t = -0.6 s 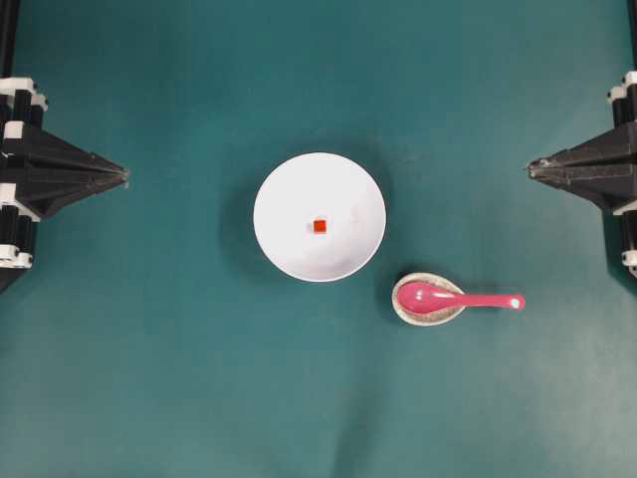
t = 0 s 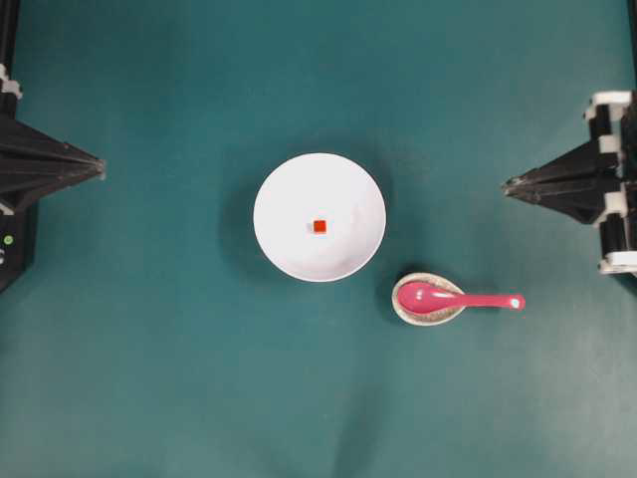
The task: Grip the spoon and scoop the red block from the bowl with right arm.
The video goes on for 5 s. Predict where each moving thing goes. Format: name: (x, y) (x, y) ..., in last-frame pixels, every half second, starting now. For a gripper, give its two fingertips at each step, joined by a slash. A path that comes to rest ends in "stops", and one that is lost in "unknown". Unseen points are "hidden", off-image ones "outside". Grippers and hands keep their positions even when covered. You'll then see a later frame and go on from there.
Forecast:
pink soup spoon: (452, 299) (452, 299) (452, 299) (452, 299) (452, 299) (452, 299) (452, 299) (452, 299) (447, 297) (432, 279) (406, 217)
robot's left gripper: (76, 144)/(75, 156) (69, 127)/(68, 139) (66, 120)/(65, 132) (66, 120)/(66, 131) (68, 121)/(68, 132) (68, 120)/(68, 132) (69, 121)/(69, 132) (69, 121)/(69, 132) (69, 121)/(69, 133) (74, 125)/(73, 136) (82, 132)/(82, 143)
robot's right gripper: (517, 203)/(515, 178) (516, 249)/(510, 205) (515, 299)/(508, 256) (501, 324)/(495, 274) (502, 333)/(497, 284) (501, 327)/(498, 277) (499, 329)/(495, 279) (497, 328)/(492, 281) (496, 323)/(492, 289) (482, 301)/(478, 264) (470, 225)/(467, 188)

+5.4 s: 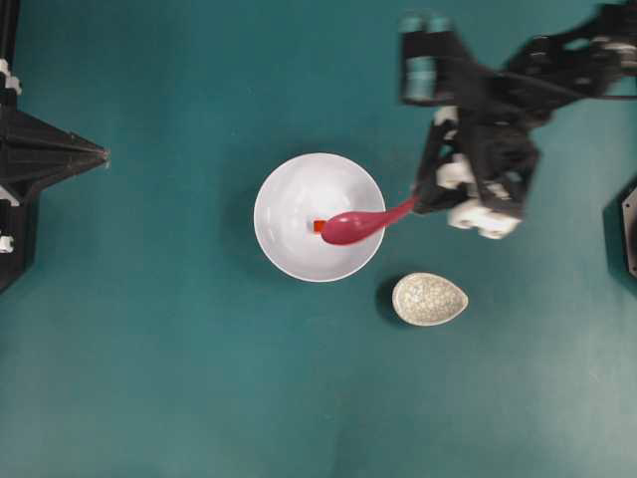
pink soup spoon: (365, 222) (369, 222) (359, 221) (352, 220) (334, 219) (313, 216) (319, 213) (347, 222) (338, 213) (334, 203) (339, 167)
small red block: (320, 226) (320, 226) (320, 226) (316, 225) (300, 221) (281, 216) (292, 214) (320, 222) (309, 212) (305, 202) (310, 165)
robot's left gripper: (83, 133)/(83, 144) (83, 133)/(83, 144) (81, 131)/(81, 142) (81, 131)/(81, 142) (80, 131)/(80, 142) (80, 131)/(80, 142) (79, 131)/(79, 142) (74, 129)/(74, 140) (74, 129)/(74, 140) (74, 129)/(74, 140) (69, 127)/(68, 138)
robot's right gripper: (416, 220)/(415, 185) (401, 224)/(403, 189) (390, 226)/(391, 191) (385, 226)/(386, 191) (372, 228)/(373, 194) (349, 225)/(351, 191) (350, 225)/(353, 192) (396, 240)/(398, 205) (389, 230)/(390, 192) (392, 223)/(392, 181) (401, 183)/(403, 140)

